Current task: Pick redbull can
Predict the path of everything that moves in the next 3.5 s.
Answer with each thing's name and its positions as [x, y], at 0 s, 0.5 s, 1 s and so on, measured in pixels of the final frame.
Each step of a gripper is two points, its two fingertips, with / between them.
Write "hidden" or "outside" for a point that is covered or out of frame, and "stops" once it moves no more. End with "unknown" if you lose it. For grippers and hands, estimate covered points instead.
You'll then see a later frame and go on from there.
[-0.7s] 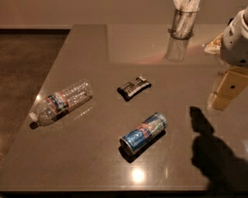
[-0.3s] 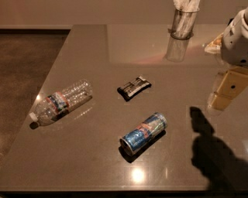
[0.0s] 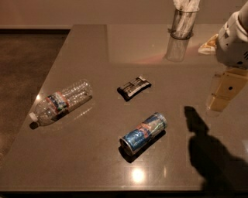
blue and silver Red Bull can: [143, 134] [143, 134] [143, 134] [143, 134] [143, 134] [144, 133] [145, 130] [146, 114]
robot gripper: [199, 51]/[211, 115] [178, 62]/[202, 124] [158, 76]/[193, 137] [143, 90]/[184, 149] [134, 99]/[177, 155] [137, 110]/[165, 148] [143, 118]/[156, 136] [145, 102]/[156, 122]

